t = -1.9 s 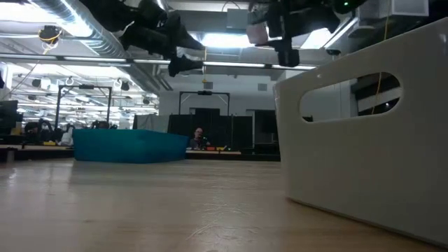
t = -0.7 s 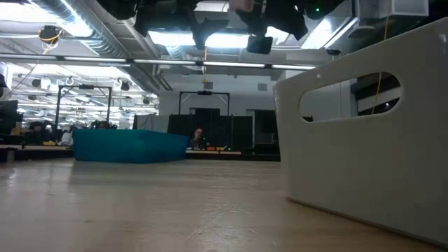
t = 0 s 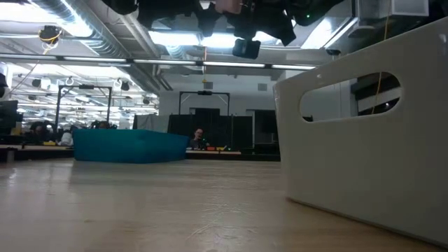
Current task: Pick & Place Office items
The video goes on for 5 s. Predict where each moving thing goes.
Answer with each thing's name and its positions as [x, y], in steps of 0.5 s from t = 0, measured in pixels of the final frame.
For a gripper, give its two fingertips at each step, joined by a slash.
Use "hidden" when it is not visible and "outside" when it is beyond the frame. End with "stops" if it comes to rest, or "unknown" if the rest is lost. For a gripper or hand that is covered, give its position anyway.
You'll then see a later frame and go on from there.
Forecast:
pink eraser block: [228, 4] [227, 2] [227, 1] [217, 28] [201, 73] hidden hidden hidden hidden hidden hidden
robot's left gripper: [236, 2]/outside [233, 11]/outside [230, 7]/outside [226, 9]/outside [209, 58]/[207, 50] [153, 111]/[157, 110] [147, 119]/[156, 116] [190, 97]/[194, 86] [204, 94]/[210, 83] [208, 90]/[215, 79] [210, 89]/[217, 79]
robot's right gripper: outside/[225, 4] outside outside outside/[217, 10] [224, 10]/[223, 37] [227, 24]/[227, 47] [226, 22]/[226, 45] [228, 23]/[228, 46] [280, 65]/[280, 81] [341, 102]/[323, 114] [338, 127]/[316, 135]

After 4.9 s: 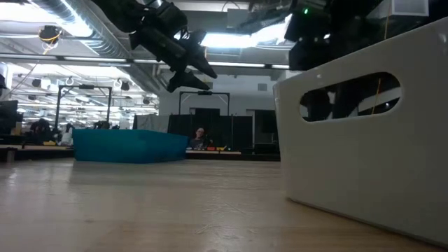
yellowish tape roll: hidden hidden hidden hidden hidden hidden [237, 85] [200, 81] [164, 91] hidden hidden
robot's left gripper: [210, 89]/[217, 78] [210, 90]/[217, 79] [210, 90]/[217, 79] [210, 91]/[217, 80] [210, 90]/[217, 80] [210, 90]/[217, 80] [198, 98]/[206, 91] [176, 106]/[183, 99] [161, 110]/[169, 103] stops
robot's right gripper: [334, 118]/[313, 126] [355, 134]/[327, 145] [374, 156]/[345, 166] [366, 156]/[337, 167] [358, 168]/[332, 177] [340, 168]/[329, 173] [258, 109]/[257, 116] [199, 64]/[201, 71] [153, 81]/[157, 88] [150, 88]/[157, 100] [154, 81]/[162, 98]

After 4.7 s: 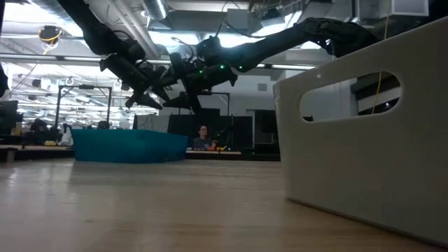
robot's left gripper: [163, 108]/[170, 102] [167, 107]/[174, 100] [200, 45]/[202, 39] outside outside outside outside outside outside outside [113, 32]/[113, 31]
robot's right gripper: [151, 80]/[162, 98] [166, 89]/[174, 104] [194, 38]/[195, 40] outside outside outside outside outside outside outside [341, 50]/[339, 55]

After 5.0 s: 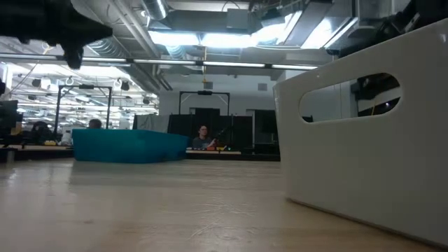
robot's left gripper: [113, 32]/[113, 31] [110, 53]/[109, 52] [101, 48]/[100, 47] [93, 35]/[92, 33] stops
robot's right gripper: [341, 50]/[339, 55] [343, 52]/[340, 56] [343, 56]/[340, 61] [349, 41]/[347, 46] [365, 10]/[361, 16] stops

